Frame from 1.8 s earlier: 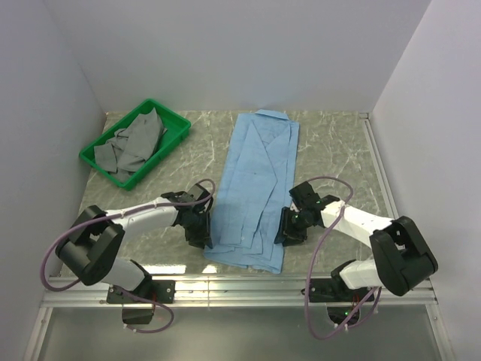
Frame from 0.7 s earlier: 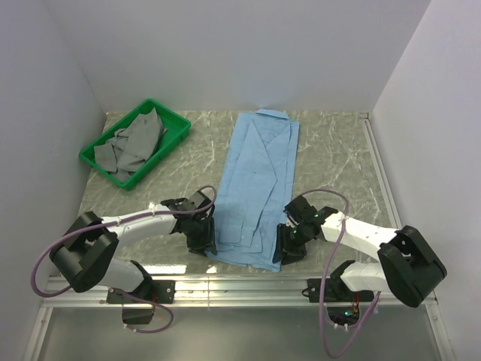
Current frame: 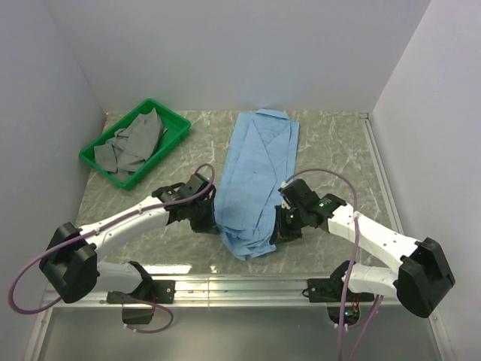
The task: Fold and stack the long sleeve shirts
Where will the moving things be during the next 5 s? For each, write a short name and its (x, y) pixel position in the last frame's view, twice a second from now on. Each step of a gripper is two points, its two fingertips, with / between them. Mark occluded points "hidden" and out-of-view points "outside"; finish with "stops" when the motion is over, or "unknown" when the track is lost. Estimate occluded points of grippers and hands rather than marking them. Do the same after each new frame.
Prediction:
light blue long sleeve shirt: (257, 184) (260, 169) (260, 165) (260, 161) stops
robot's left gripper: (217, 232)/(217, 232) (224, 193)/(224, 193) (233, 159)/(233, 159) (233, 155)/(235, 155) (228, 149)/(237, 148) (216, 146)/(237, 141) (222, 174)/(241, 171) (220, 180)/(239, 177) stops
robot's right gripper: (271, 242)/(271, 242) (278, 215)/(278, 215) (284, 186)/(284, 186) (286, 177)/(286, 177) (284, 167)/(292, 170) (286, 150)/(295, 153) (272, 162)/(276, 164) (268, 154)/(271, 156) (281, 143)/(284, 145) (280, 164)/(283, 167) (274, 142)/(279, 147)

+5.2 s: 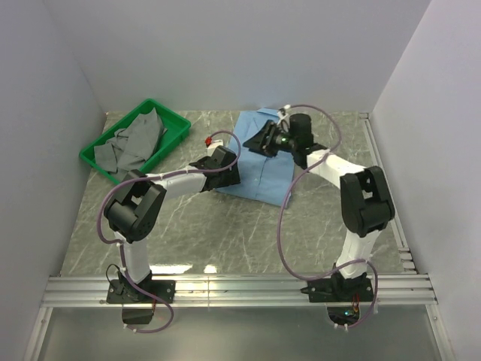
light blue long sleeve shirt: (260, 159) (260, 159) (260, 159) (261, 159) (259, 159) (255, 159) (254, 159) (253, 165) (253, 173) (252, 181) (250, 182)
robot's left gripper: (217, 183)/(236, 179) (217, 185)/(234, 181) (211, 188)/(229, 183) (224, 173)/(235, 169) (222, 189)/(224, 187) (207, 209)/(212, 205) (211, 161)/(226, 153) (219, 161)/(222, 160) (215, 179)/(216, 178) (206, 199)/(227, 193) (200, 169)/(216, 165)
robot's right gripper: (245, 144)/(250, 148) (247, 161)/(251, 166) (253, 151)/(257, 156) (263, 171)/(267, 175) (268, 196)/(271, 199) (269, 191)/(273, 193) (272, 152)/(277, 156) (269, 161)/(273, 165) (271, 168)/(276, 171) (281, 162)/(289, 164) (277, 202)/(283, 207)

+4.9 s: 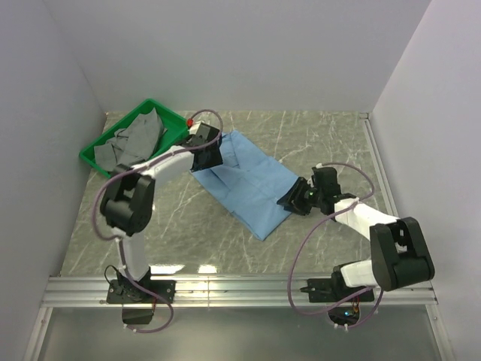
light blue long sleeve shirt: (252, 183) (242, 179) (232, 186) (230, 186) (228, 186) (225, 187) (224, 188) (222, 186) stops
robot's left gripper: (201, 167)/(217, 163) (196, 182)/(207, 179) (195, 204)/(211, 197) (246, 204)/(257, 203) (234, 218)/(243, 218) (226, 202)/(241, 201) (237, 155)/(248, 152) (231, 163)/(240, 160) (218, 153)/(241, 149) (256, 202)/(276, 214) (263, 214)/(277, 227)
robot's right gripper: (278, 201)/(284, 206) (281, 191)/(285, 195) (277, 173)/(282, 176) (272, 202)/(276, 205) (280, 210)/(283, 213) (285, 191)/(290, 194) (270, 153)/(273, 157) (278, 157)/(281, 162) (296, 143)/(306, 152) (318, 164)/(335, 179) (322, 185)/(339, 201)

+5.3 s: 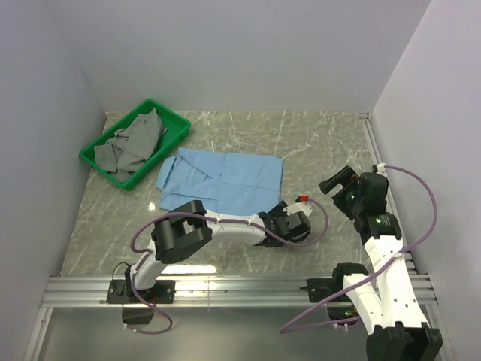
light blue long sleeve shirt: (222, 184) (218, 182) (222, 184) (228, 186) (239, 187) (252, 188) (253, 193) (257, 191) (255, 191) (248, 191) (242, 193)
robot's left gripper: (270, 215)/(276, 222) (268, 216)/(268, 216) (272, 208)/(272, 208) (282, 209)/(283, 210) (266, 204)/(288, 213) (204, 189)/(227, 185) (186, 195)/(199, 189) (191, 205)/(198, 201) (200, 207)/(205, 204) (204, 208)/(208, 206) (207, 210)/(210, 208)
robot's right gripper: (322, 184)/(338, 200) (320, 179)/(335, 197) (282, 182)/(295, 197) (267, 187)/(273, 195) (278, 178)/(278, 178) (288, 182)/(288, 182) (290, 184)/(290, 184) (294, 179)/(294, 179) (289, 165)/(289, 165) (274, 168)/(274, 168) (256, 176)/(256, 176)

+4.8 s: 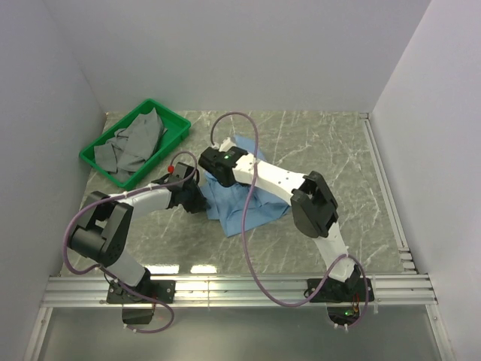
light blue long sleeve shirt: (243, 192) (240, 194) (239, 196) (238, 197) (238, 197) (238, 197) (238, 197) (238, 197) (238, 197) (235, 203) (235, 204)
robot's left gripper: (206, 209)/(209, 207) (205, 212)/(207, 210) (205, 213)/(207, 212) (204, 214)/(206, 212) (197, 217)/(203, 213) (188, 200)/(201, 189) (210, 210)/(224, 200) (216, 223)/(230, 215) (229, 223)/(233, 221) (233, 233)/(239, 229) (221, 230)/(241, 218)
robot's right gripper: (262, 173)/(262, 173) (248, 182)/(248, 182) (233, 190)/(235, 189) (222, 199)/(231, 196) (218, 202)/(231, 198) (228, 207)/(238, 206) (268, 198)/(280, 202) (271, 206)/(281, 213) (269, 205)/(278, 212) (270, 205)/(279, 212) (271, 190)/(282, 196)

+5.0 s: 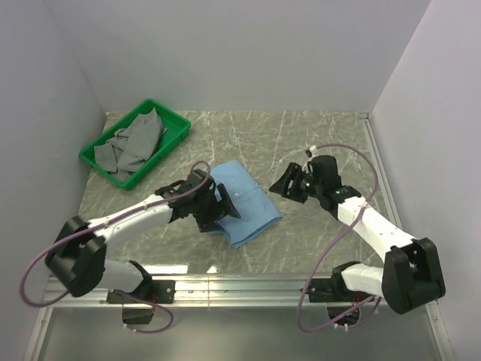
light blue long sleeve shirt: (235, 204) (235, 204) (236, 204) (237, 206) (238, 206) (239, 205) (245, 205) (245, 205) (247, 205) stops
robot's left gripper: (220, 228)/(239, 216) (189, 183)/(201, 172) (206, 180)/(210, 177) (208, 186)/(210, 184) (192, 173)/(202, 164) (201, 189)/(208, 184) (205, 197)/(211, 192) (204, 192)/(211, 187) (206, 198)/(212, 194) stops
robot's right gripper: (269, 189)/(280, 194) (224, 213)/(229, 213) (226, 238)/(231, 238) (232, 242)/(235, 242) (233, 231)/(239, 230) (259, 210)/(263, 212) (274, 213)/(277, 215) (241, 173)/(246, 175) (241, 183)/(245, 187) (219, 169)/(223, 171) (220, 178)/(224, 181)

